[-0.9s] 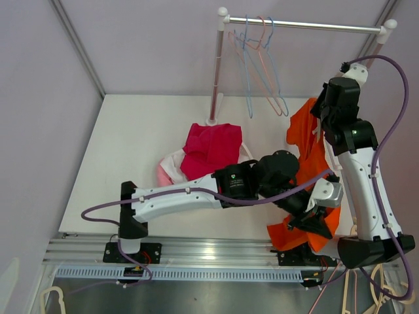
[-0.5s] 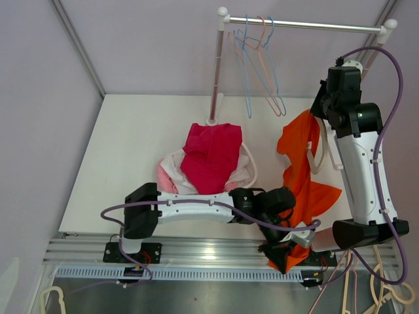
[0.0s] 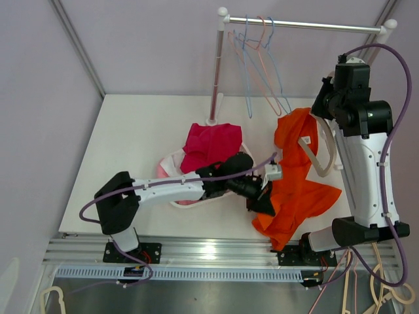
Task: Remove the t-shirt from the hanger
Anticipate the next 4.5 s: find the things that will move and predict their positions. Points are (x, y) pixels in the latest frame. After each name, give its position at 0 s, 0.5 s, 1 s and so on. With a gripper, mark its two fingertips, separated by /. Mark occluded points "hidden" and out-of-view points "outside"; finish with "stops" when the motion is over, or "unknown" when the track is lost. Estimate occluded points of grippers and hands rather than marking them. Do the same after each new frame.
orange t-shirt: (299, 180) (294, 189) (238, 134) (187, 111) (208, 125) (207, 163) (211, 165) (210, 166) stops
beige plastic hanger: (321, 133) (330, 143) (316, 130) (314, 100) (303, 86) (287, 66) (277, 67) (283, 66) stops
robot's left gripper: (275, 215)/(275, 215) (279, 172)/(279, 172) (220, 60)/(220, 60) (205, 14)/(205, 14) (186, 61)/(186, 61) (204, 149)/(204, 149) (217, 170)/(217, 170) (201, 160)/(220, 161) (172, 147)/(193, 149) (163, 167)/(183, 171)
robot's right gripper: (315, 107)/(315, 107) (335, 109)/(335, 109) (318, 100)/(318, 100) (320, 68)/(320, 68) (301, 58)/(301, 58) (285, 37)/(285, 37) (275, 40)/(275, 40) (270, 41)/(286, 41) (304, 68)/(334, 73) (297, 150)/(321, 154)

